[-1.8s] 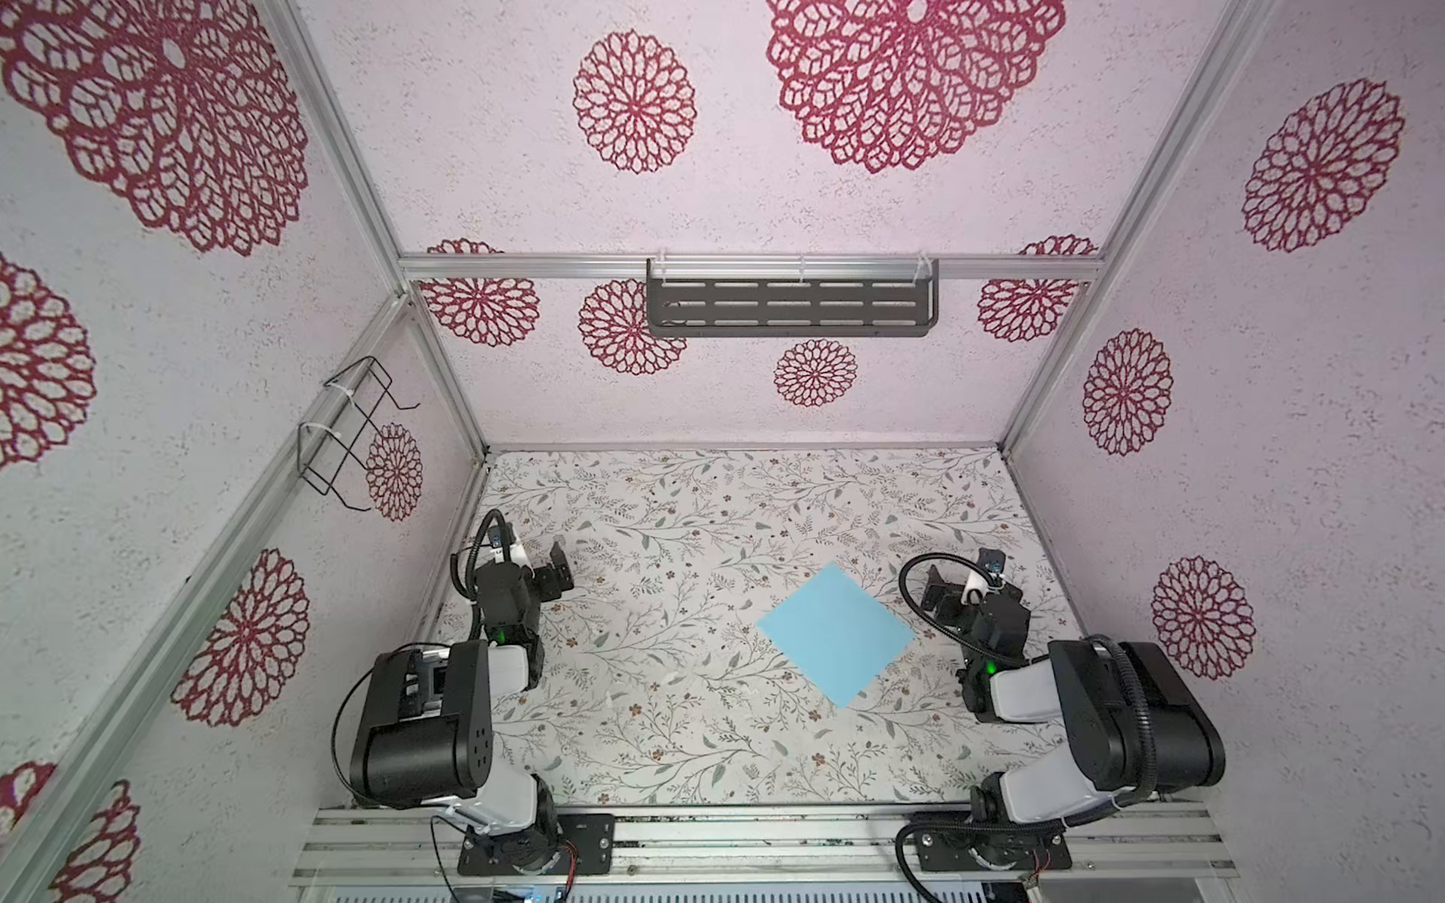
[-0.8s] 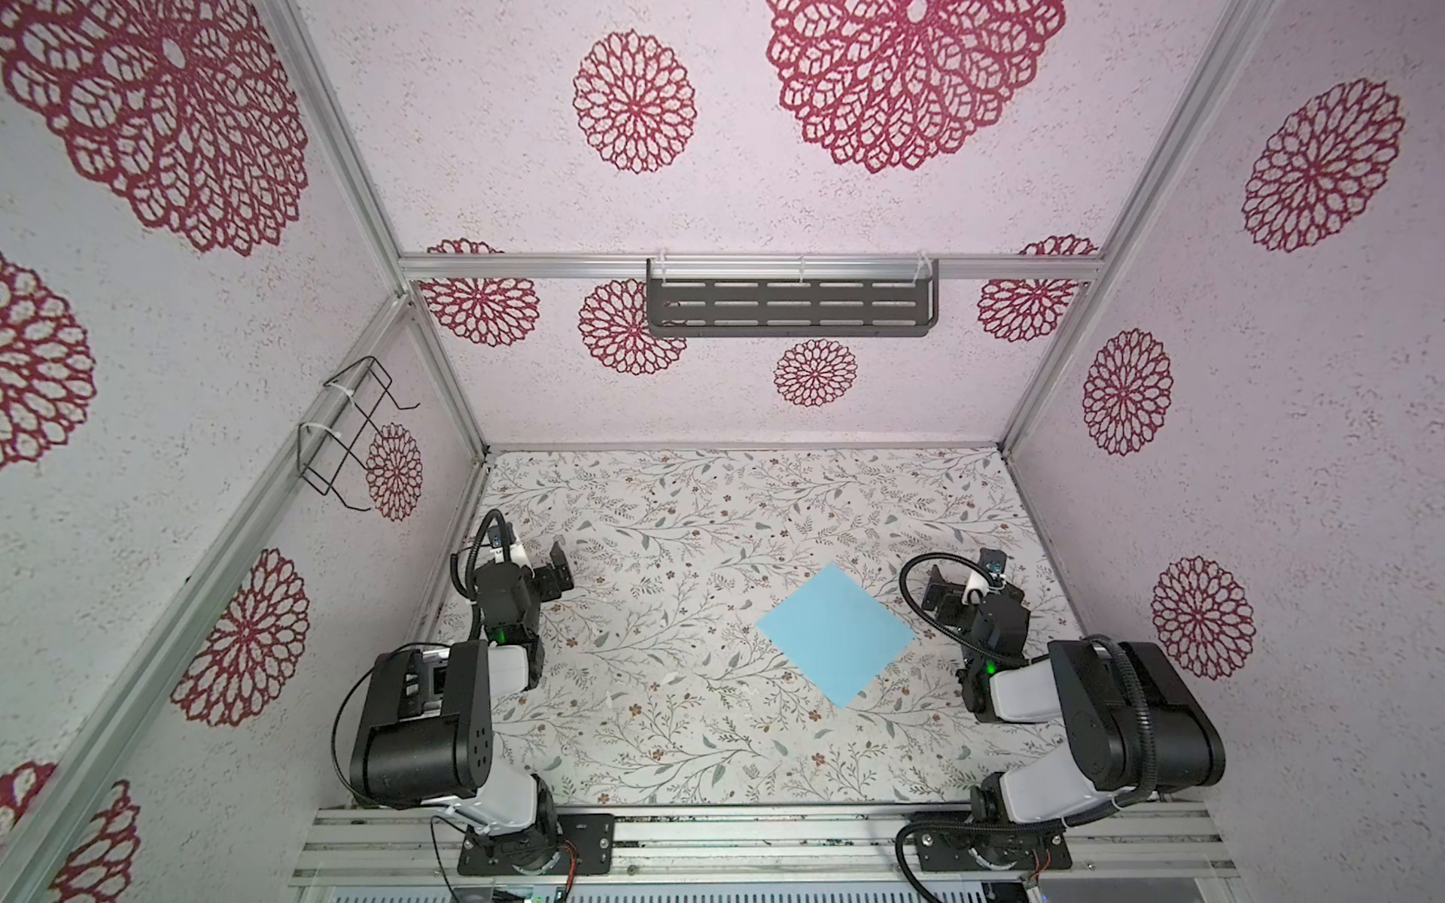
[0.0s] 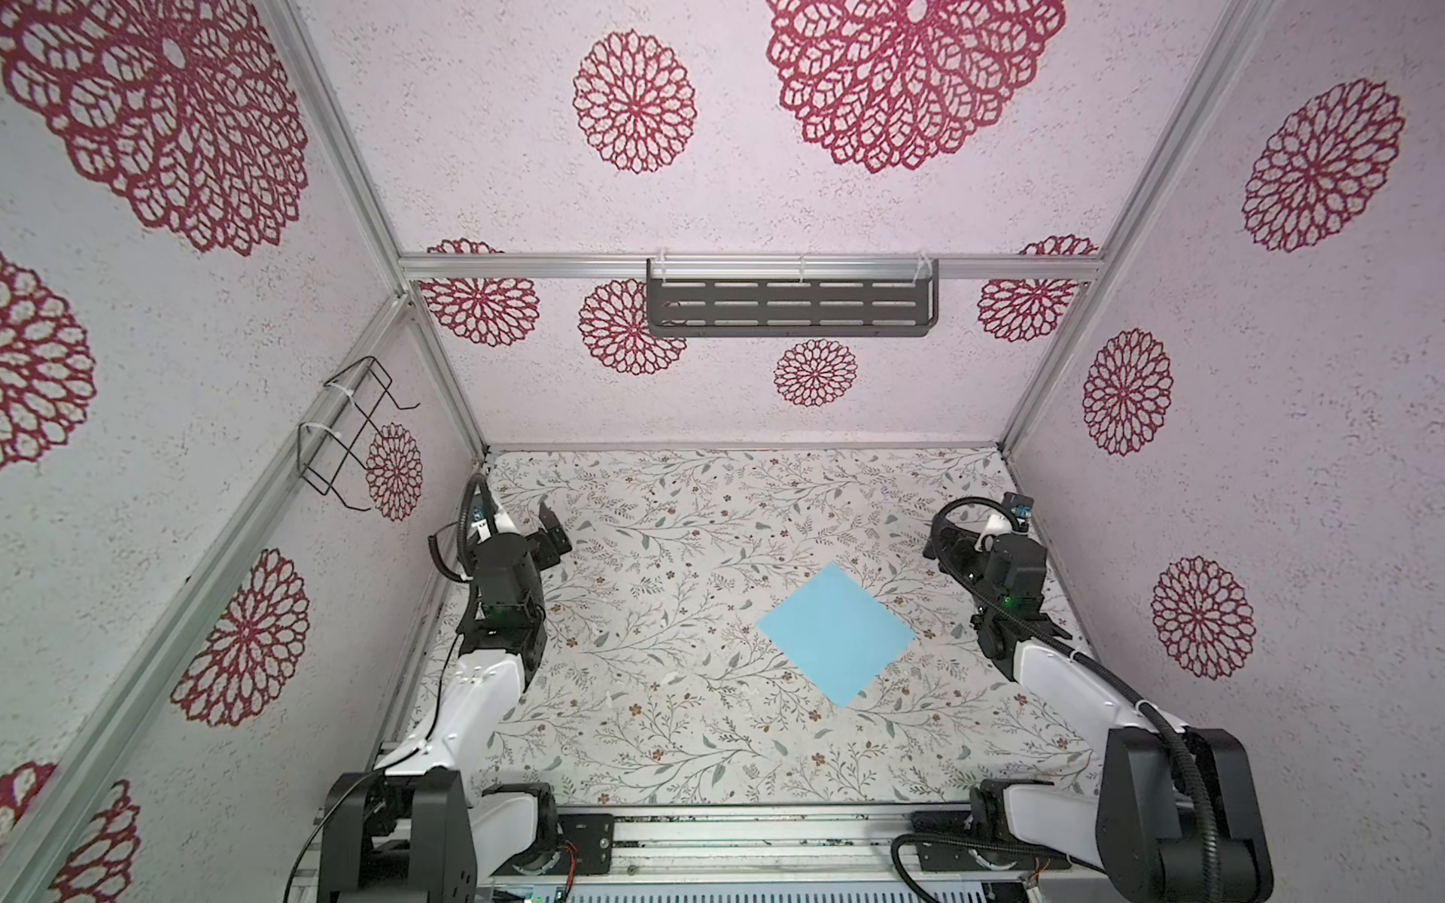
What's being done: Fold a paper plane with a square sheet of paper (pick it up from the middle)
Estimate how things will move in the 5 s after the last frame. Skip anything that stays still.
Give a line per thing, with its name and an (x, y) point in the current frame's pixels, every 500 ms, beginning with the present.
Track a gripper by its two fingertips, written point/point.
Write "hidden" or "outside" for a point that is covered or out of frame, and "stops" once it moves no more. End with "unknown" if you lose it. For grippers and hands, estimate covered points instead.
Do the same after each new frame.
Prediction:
light blue square paper: (835, 634) (834, 634) (814, 634) (799, 641) (788, 652) (786, 655) (786, 655) (784, 651) (778, 648) (770, 646) (760, 638)
robot's left gripper: (483, 530)/(540, 507) (552, 529)/(594, 499) (610, 540)/(650, 516) (617, 565)/(658, 539) (719, 623)/(748, 606) (747, 642)/(768, 629) (745, 647)/(764, 635) (746, 647)/(765, 636) (748, 645)/(774, 628) (747, 644)/(778, 623) (749, 634)/(762, 625)
robot's right gripper: (934, 518)/(987, 535) (841, 581)/(879, 598) (796, 586)/(831, 599) (734, 621)/(766, 622) (813, 616)/(844, 630) (825, 648)/(854, 660) (822, 650)/(849, 661) (812, 646)/(837, 659) (802, 642)/(824, 655) (776, 642)/(796, 653) (783, 633)/(804, 645)

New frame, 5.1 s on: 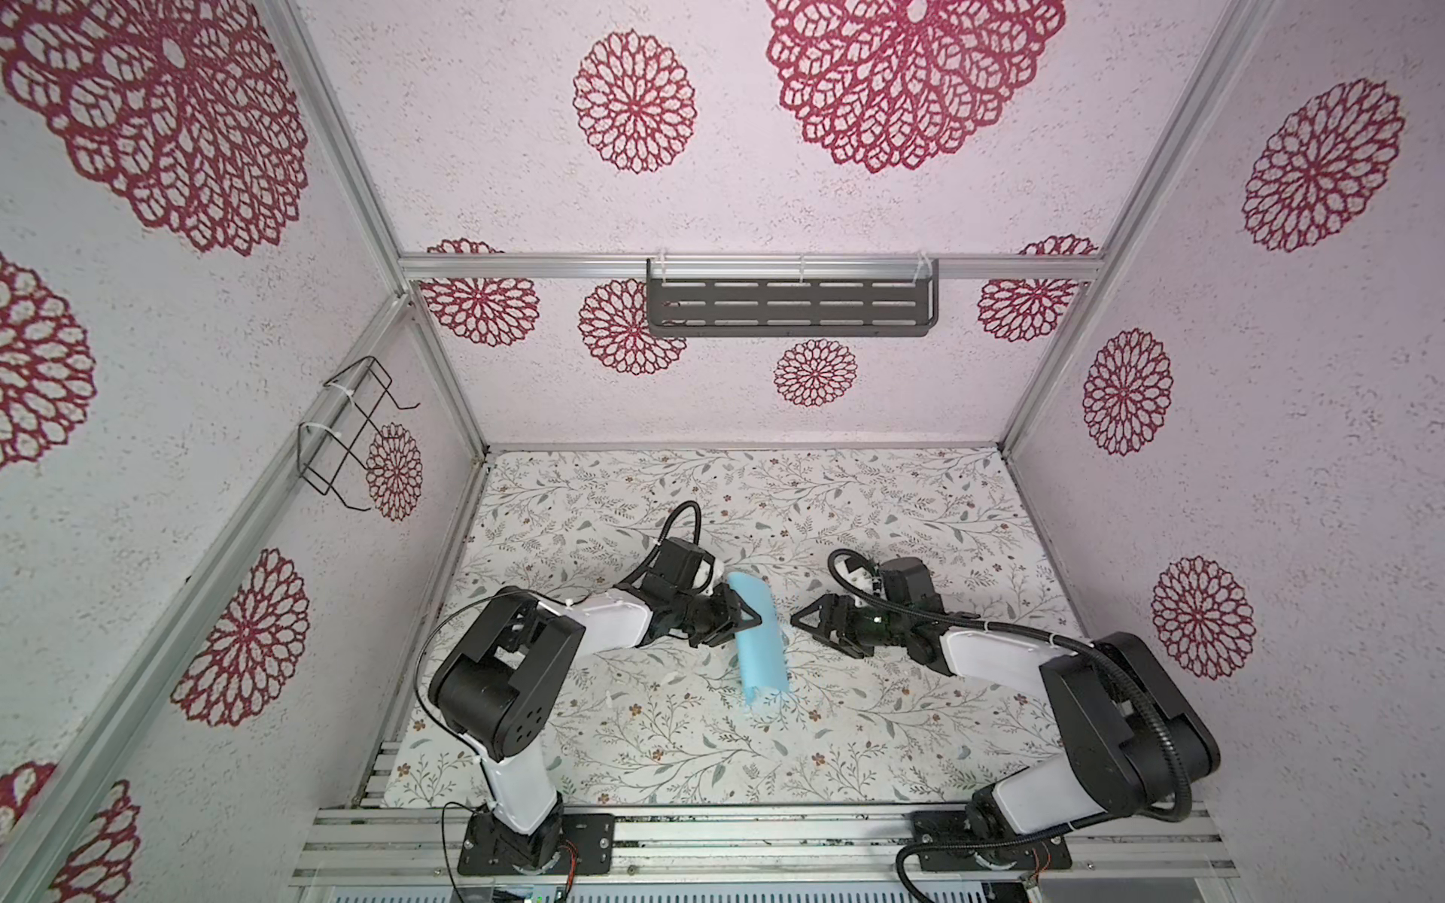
light blue square paper: (759, 634) (765, 614) (768, 616) (759, 625) (751, 633) (738, 638) (729, 640) (728, 645) stops
robot's left gripper: (749, 628)/(760, 620) (757, 607)/(767, 598) (756, 610)/(766, 600) (748, 621)/(760, 611) (713, 636)/(745, 613) (700, 646)/(732, 627) (703, 646)/(726, 637) (703, 653)/(721, 647) (709, 661)/(730, 656) stops
robot's right gripper: (791, 621)/(811, 635) (782, 603)/(798, 620) (776, 598)/(784, 611) (783, 610)/(783, 611) (774, 622)/(774, 622) (756, 628)/(758, 628) (743, 625)/(750, 631) (760, 611)/(774, 622) stops

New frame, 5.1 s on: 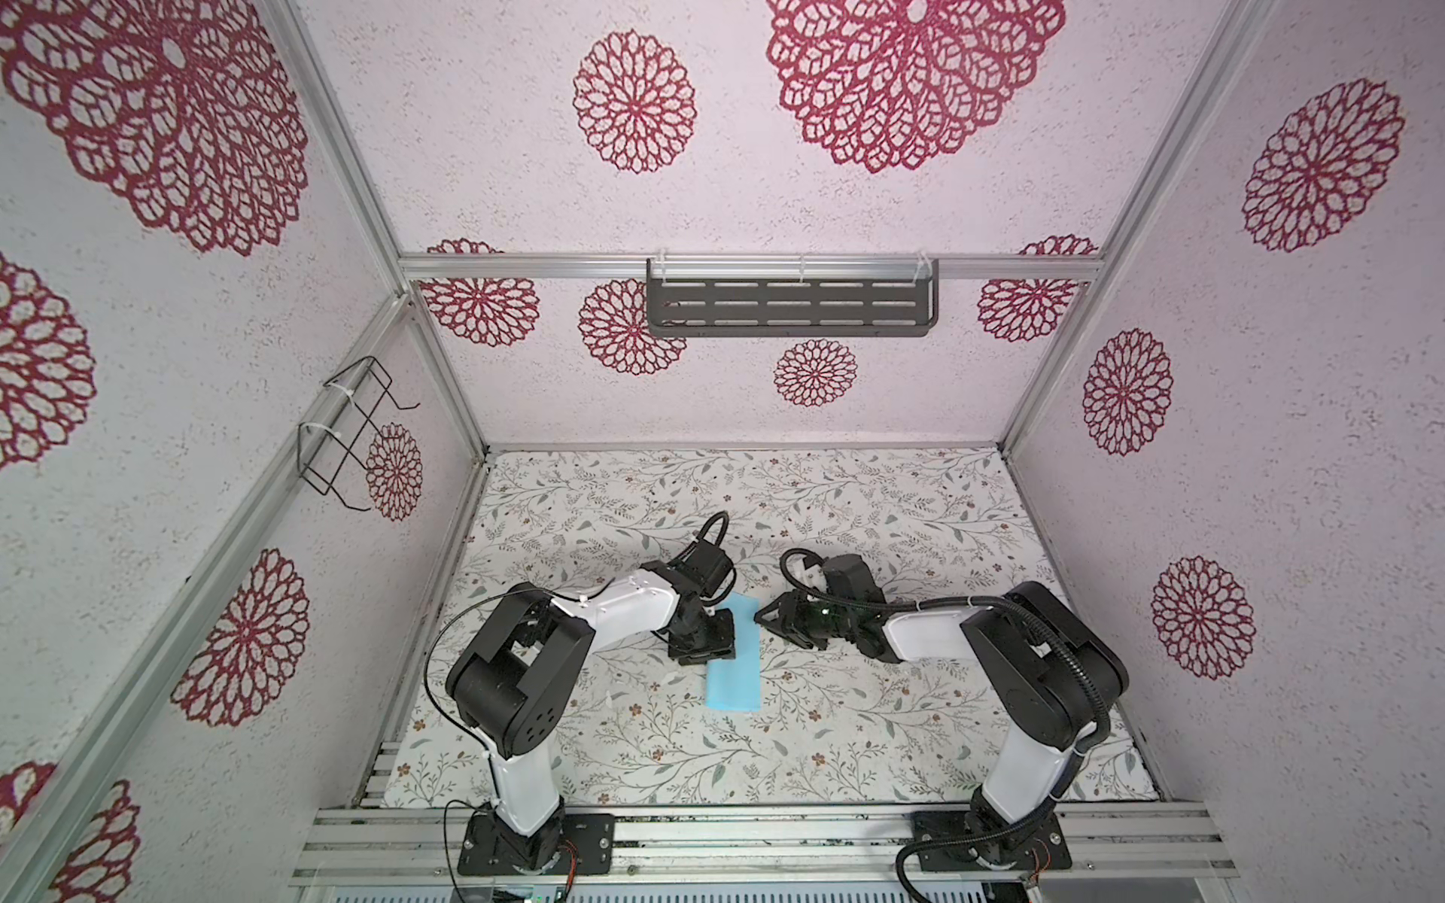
robot's left gripper: (709, 662)/(734, 658) (709, 662)/(734, 658) (709, 662)/(733, 659) (709, 662)/(733, 659) (708, 662)/(735, 659) (707, 625)/(732, 617) (728, 641)/(734, 639) (719, 649)/(725, 648) (713, 655)/(717, 653) stops

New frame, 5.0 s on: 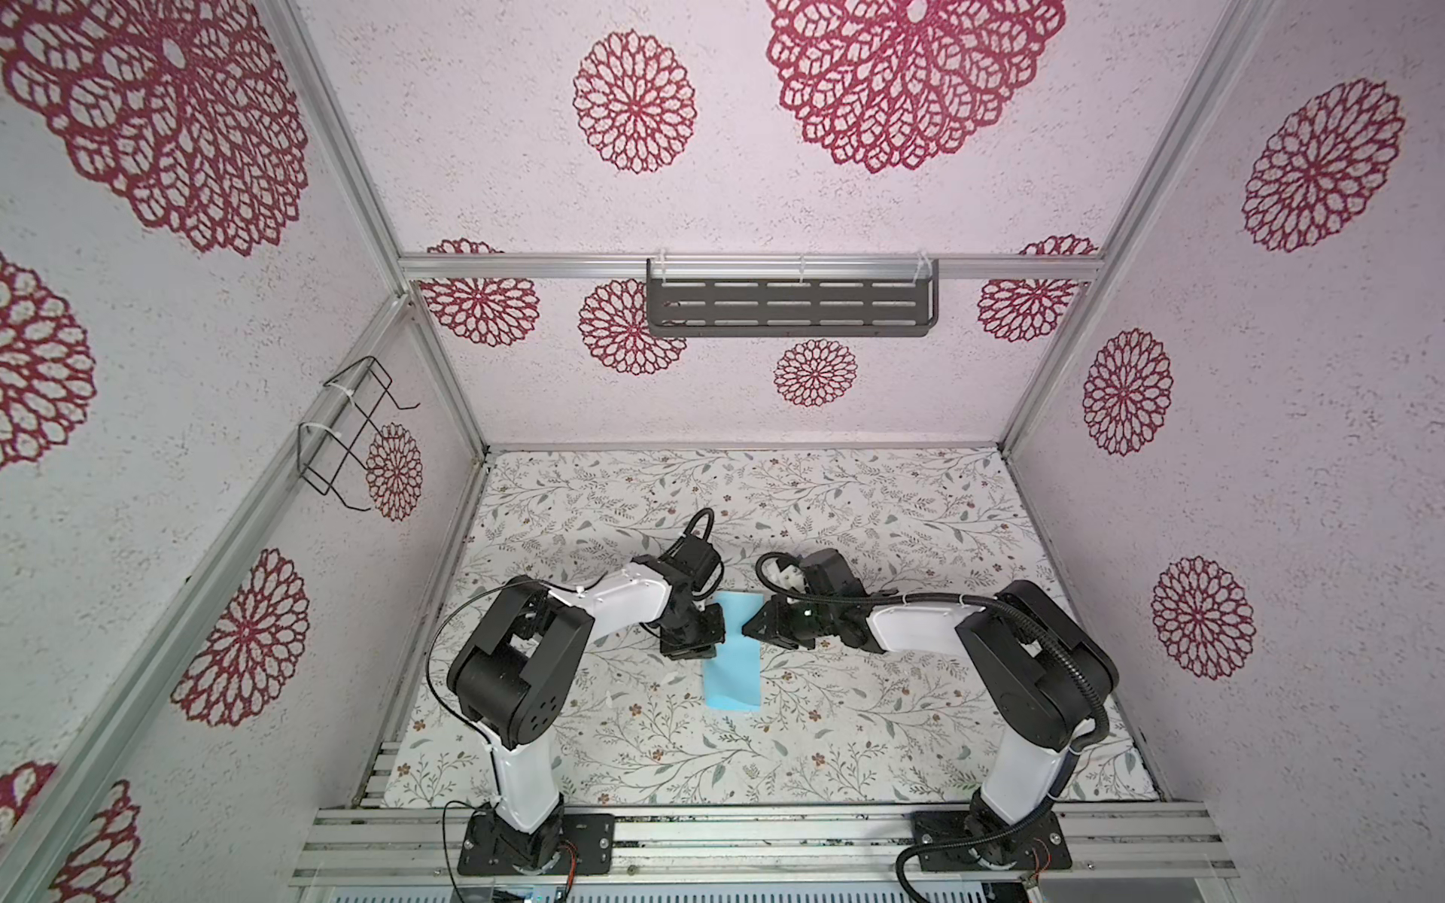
robot's left gripper: (711, 655)/(714, 654) (709, 656)/(712, 655) (710, 638)/(711, 638) (708, 665)/(709, 665) (700, 668)/(702, 667) (712, 681)/(713, 680) (698, 690)/(699, 689) (709, 680)/(709, 679) (698, 699)/(699, 698) (711, 682)/(712, 682) (709, 702)/(710, 702)

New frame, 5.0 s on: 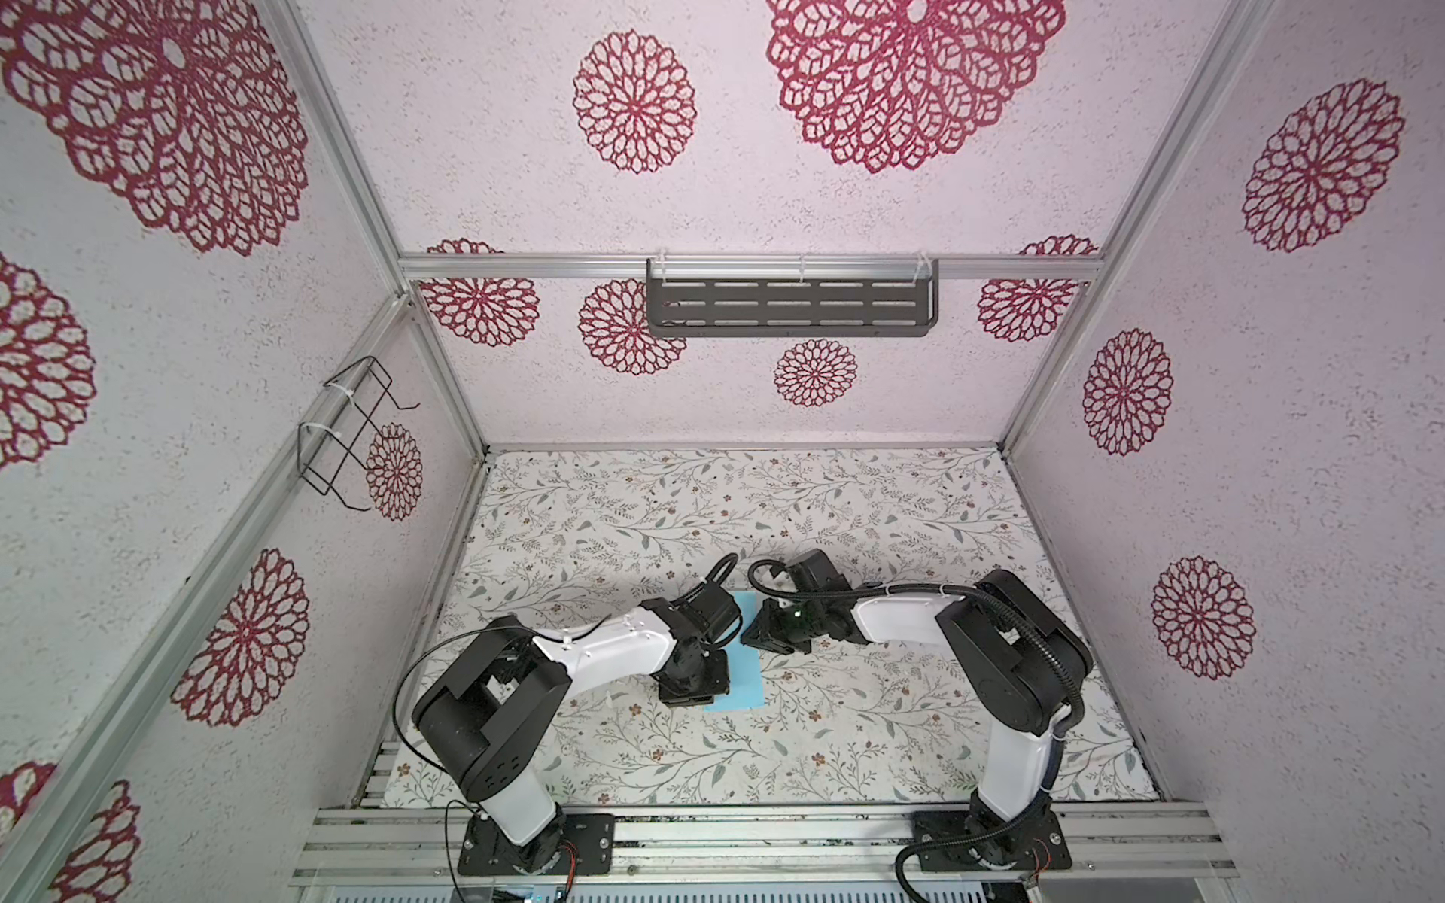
robot's left gripper: (709, 702)/(710, 702) (701, 698)/(703, 698) (709, 628)/(710, 628) (706, 632)/(706, 632) (703, 635)/(704, 634) (704, 635)/(704, 635) (704, 635)/(705, 635) (699, 639)/(700, 639) (708, 615)/(709, 615) (700, 621)/(700, 621) (697, 608)/(697, 608)
robot's right gripper: (744, 641)/(750, 644) (743, 640)/(749, 643) (743, 640)/(749, 643) (743, 641)/(750, 643) (746, 637)/(753, 640) (734, 604)/(740, 606) (736, 612)/(743, 614) stops

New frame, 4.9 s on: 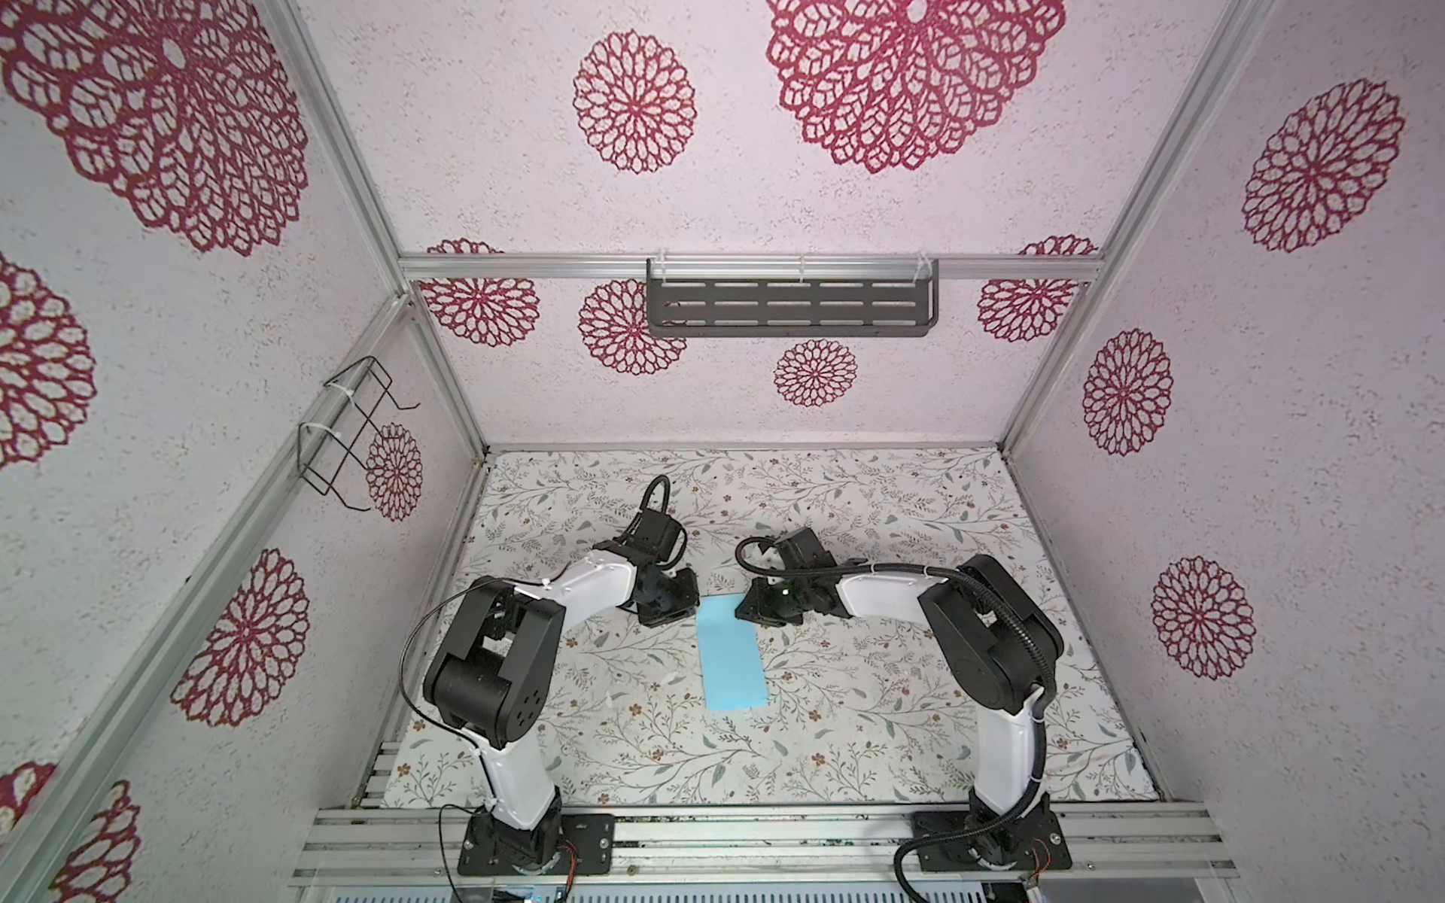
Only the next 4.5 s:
light blue square paper: (731, 652) (731, 652) (731, 652) (731, 652) (733, 649) (737, 643) (748, 639) stops
robot's left gripper: (693, 612)/(693, 612) (701, 608)/(702, 608) (693, 605)/(694, 605) (699, 605)/(700, 605) (668, 602)/(680, 597) (614, 601)/(638, 583) (609, 603)/(633, 585) (656, 602)/(673, 590) (717, 604)/(720, 603) (721, 604)/(721, 603)
robot's right gripper: (738, 615)/(745, 617) (739, 615)/(745, 617) (739, 616)/(745, 617) (739, 616)/(745, 617) (737, 607)/(745, 606) (705, 633)/(719, 628) (702, 666)/(715, 660) (737, 653)/(748, 649) stops

